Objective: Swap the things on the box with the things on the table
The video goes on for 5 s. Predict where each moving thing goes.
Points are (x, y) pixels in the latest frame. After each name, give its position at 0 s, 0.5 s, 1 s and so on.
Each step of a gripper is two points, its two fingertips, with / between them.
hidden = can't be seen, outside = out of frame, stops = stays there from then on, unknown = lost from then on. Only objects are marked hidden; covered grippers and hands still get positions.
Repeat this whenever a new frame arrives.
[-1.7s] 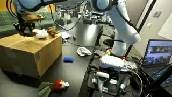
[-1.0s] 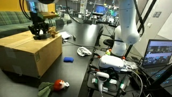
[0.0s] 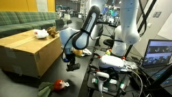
black whiteboard eraser: (73, 67) (71, 72) (69, 75) (68, 75) (66, 76) stops
gripper: (74, 66)/(72, 70) (73, 74)/(71, 78) (69, 73)/(66, 77) (67, 73)/(63, 79) (63, 70)/(57, 78) (61, 75)/(57, 84) (63, 81)/(60, 92) (61, 84)/(59, 95) (59, 84)/(58, 95) (57, 85)/(57, 92) (57, 86)/(57, 88)

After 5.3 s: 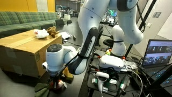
red plush radish with green leaves: (50, 88) (47, 70) (43, 52) (32, 38) (24, 39) (23, 40) stops
gripper: (56, 85)/(56, 86) (55, 71)/(55, 72) (48, 47)/(48, 48) (37, 34)/(36, 34) (29, 38)/(27, 38) (27, 40)/(26, 41) (27, 38)/(23, 40) (30, 30)/(19, 32) (47, 25)/(35, 27) (69, 27)/(60, 28) (86, 27)/(80, 29)

